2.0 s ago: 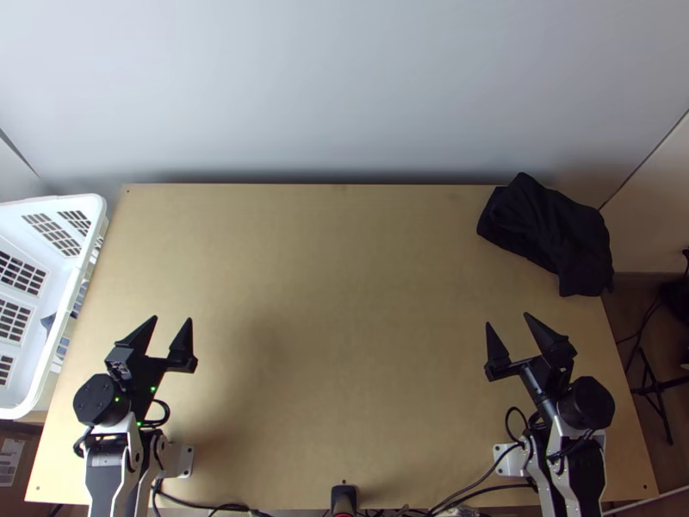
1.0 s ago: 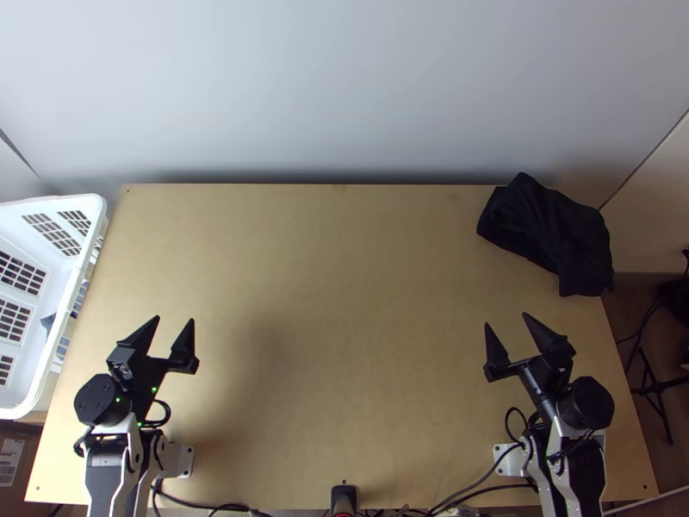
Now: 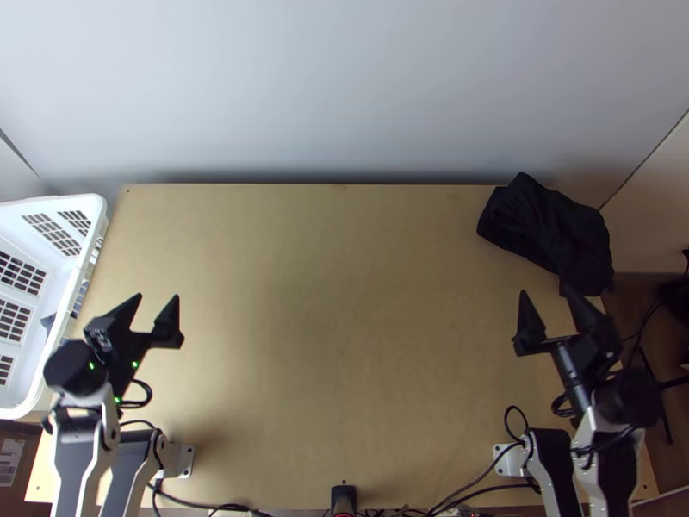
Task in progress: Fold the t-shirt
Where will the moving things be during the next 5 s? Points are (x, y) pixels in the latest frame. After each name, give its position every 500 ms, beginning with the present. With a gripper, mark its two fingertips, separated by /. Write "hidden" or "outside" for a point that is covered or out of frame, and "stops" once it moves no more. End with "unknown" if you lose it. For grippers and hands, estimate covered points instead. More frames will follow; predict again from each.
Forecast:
robot's left gripper: (142, 295)/(181, 297) (139, 261)/(177, 260) (134, 185)/(174, 180) (130, 166)/(168, 158) (50, 191)/(85, 175) outside/(28, 219) outside/(25, 251) (17, 292)/(44, 274) (35, 313)/(61, 297) (53, 320)/(67, 310) (44, 309)/(44, 309)
robot's right gripper: (517, 290)/(563, 284) (540, 231)/(590, 229) (523, 139)/(571, 140) (514, 123)/(561, 127) (484, 143)/(530, 144) (467, 187)/(510, 184) (463, 213)/(506, 207) (464, 222)/(508, 214) (467, 222)/(511, 214) stops

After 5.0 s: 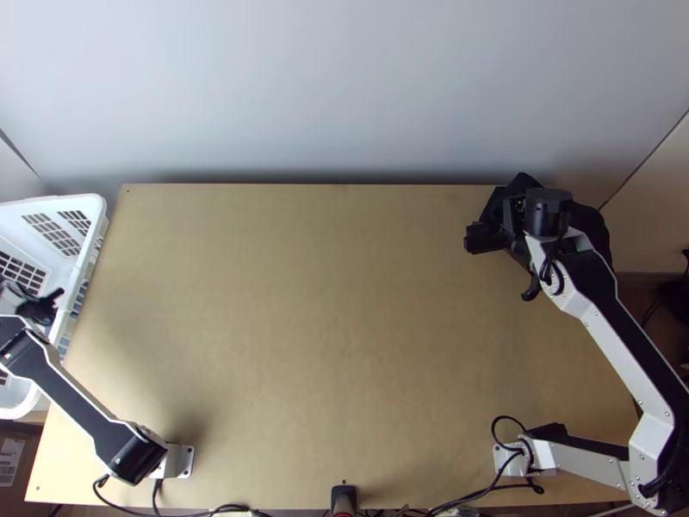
blue t-shirt: (57, 323) (39, 298) (34, 269) (32, 263) (34, 247) (50, 225) (93, 204) (162, 195) (266, 213) (308, 228) (309, 239)
robot's left gripper: (44, 309)/(44, 309) outside outside outside outside outside outside outside (261, 1)/(261, 1) (404, 28)/(404, 28) (374, 32)/(374, 32)
robot's right gripper: (470, 224)/(513, 215) (468, 221)/(512, 213) (465, 225)/(509, 216) (463, 237)/(507, 228) (458, 256)/(500, 249) (454, 273)/(494, 267) (453, 279)/(493, 274) (458, 282)/(498, 278) (463, 283)/(503, 280) (470, 286)/(510, 286) (470, 292)/(510, 292)

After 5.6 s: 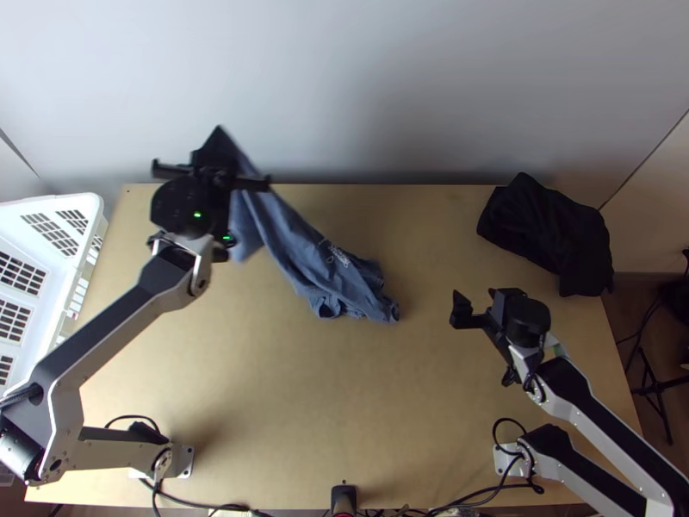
blue t-shirt: (310, 252) (286, 253) (262, 254) (247, 254) (244, 253) (242, 251) (269, 238) (273, 240) stops
robot's left gripper: (219, 127)/(219, 127) (142, 166)/(142, 166) (99, 187)/(99, 187) (102, 196)/(102, 196) (104, 198)/(104, 198) (104, 199)/(104, 199) (117, 199)/(117, 199) (138, 206)/(138, 206) (143, 206)/(143, 206) (143, 204)/(143, 204) (134, 203)/(134, 203)
robot's right gripper: (450, 291)/(488, 289) (418, 293)/(453, 287) (397, 297)/(430, 289) (353, 291)/(382, 283) (313, 294)/(340, 285) (320, 290)/(322, 289) (343, 207)/(344, 206) (328, 218)/(348, 218) (345, 201)/(375, 206) (318, 259)/(349, 256) (299, 298)/(330, 289)

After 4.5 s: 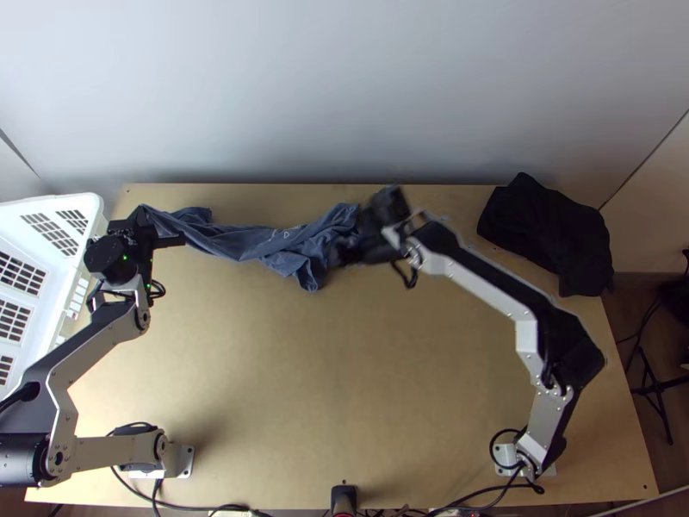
blue t-shirt: (276, 240) (275, 240) (273, 239) (273, 239) (273, 239) (273, 239) (284, 233) (290, 220) stops
robot's left gripper: (143, 204)/(143, 204) (134, 203)/(134, 203) (130, 202)/(130, 202) (132, 200)/(132, 200) (133, 198)/(133, 198) (133, 200)/(133, 200) (142, 215)/(181, 216) (146, 212)/(187, 217) (166, 245)/(206, 258) (225, 266)/(256, 290) (250, 257)/(275, 282)
robot's right gripper: (318, 259)/(349, 256) (299, 298)/(330, 289) (301, 289)/(332, 280) (307, 281)/(337, 272) (317, 280)/(333, 274) (319, 273)/(319, 273) (329, 196)/(329, 196) (348, 145)/(348, 145) (367, 131)/(367, 131) stops

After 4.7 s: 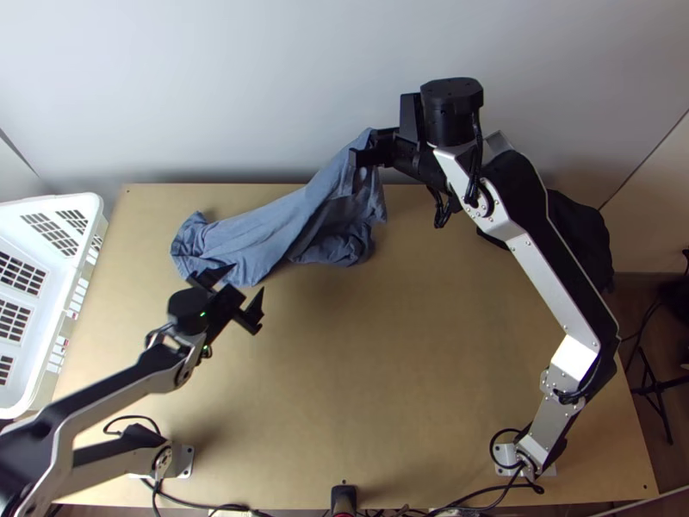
blue t-shirt: (291, 221) (294, 218) (301, 214) (308, 209) (316, 200) (318, 193) (345, 171) (371, 185) (355, 269) (338, 275) (321, 280)
robot's left gripper: (237, 263)/(265, 288) (253, 250)/(277, 273) (224, 248)/(226, 250) (194, 256)/(194, 256) (162, 197)/(162, 197) (155, 148)/(155, 148) (123, 122)/(123, 122) (41, 112)/(41, 112) (64, 166)/(64, 166) (195, 209)/(195, 209) (193, 192)/(193, 192)
robot's right gripper: (366, 133)/(366, 133) (373, 130)/(373, 130) (389, 121)/(389, 121) (395, 113)/(395, 113) (421, 96)/(421, 96) (461, 57)/(461, 57) (585, 23)/(585, 23) outside outside (525, 160)/(525, 160) (445, 160)/(445, 160)

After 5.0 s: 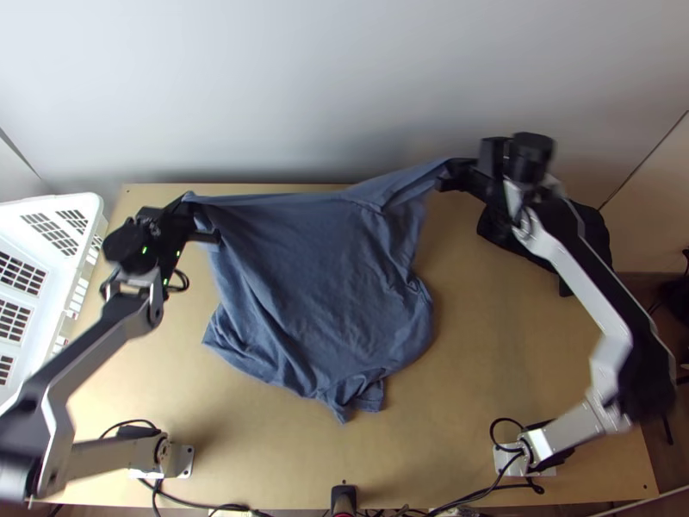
robot's left gripper: (193, 192)/(193, 192) (215, 188)/(215, 188) (230, 205)/(230, 205) (205, 186)/(232, 198) (212, 195)/(239, 206) (216, 212)/(236, 212) (217, 231)/(238, 236) (227, 229)/(251, 247) (229, 235)/(251, 256) (226, 234)/(227, 235) (222, 224)/(226, 227)
robot's right gripper: (445, 160)/(445, 160) (431, 149)/(431, 149) (421, 160)/(421, 160) (429, 169)/(429, 169) (429, 171)/(429, 171) (425, 174)/(425, 174) (428, 171)/(428, 171) (429, 172)/(429, 172) (431, 166)/(431, 166) (429, 169)/(429, 169) (425, 170)/(425, 170)

